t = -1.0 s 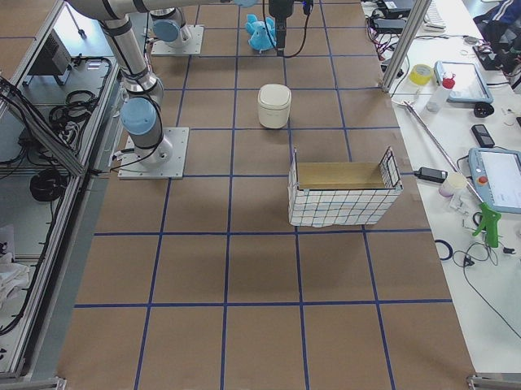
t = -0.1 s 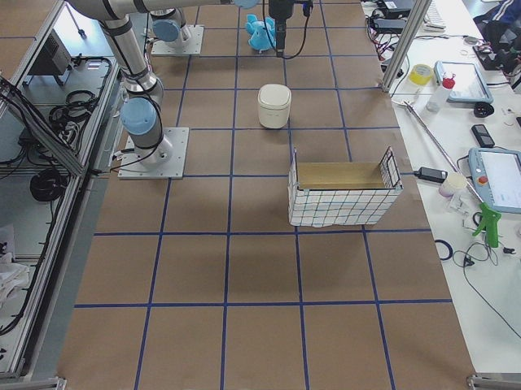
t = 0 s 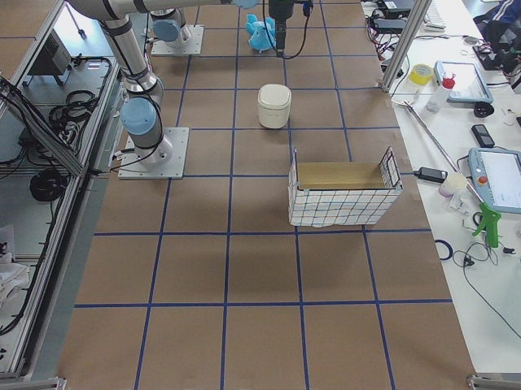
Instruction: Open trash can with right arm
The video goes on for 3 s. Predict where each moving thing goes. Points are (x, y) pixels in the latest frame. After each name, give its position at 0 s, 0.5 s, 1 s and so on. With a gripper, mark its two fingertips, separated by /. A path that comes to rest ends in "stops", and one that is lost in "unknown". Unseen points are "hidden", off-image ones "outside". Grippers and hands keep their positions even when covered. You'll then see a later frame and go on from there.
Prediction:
cream trash can lid: (274, 93) (274, 93) (274, 93) (274, 93) (274, 93) (274, 92) (274, 80)
black robot gripper: (280, 57)/(280, 54) (279, 64)/(279, 59) (278, 71)/(279, 65) (277, 80)/(277, 74) (274, 91)/(274, 87) (273, 98)/(273, 96) (283, 81)/(283, 79)

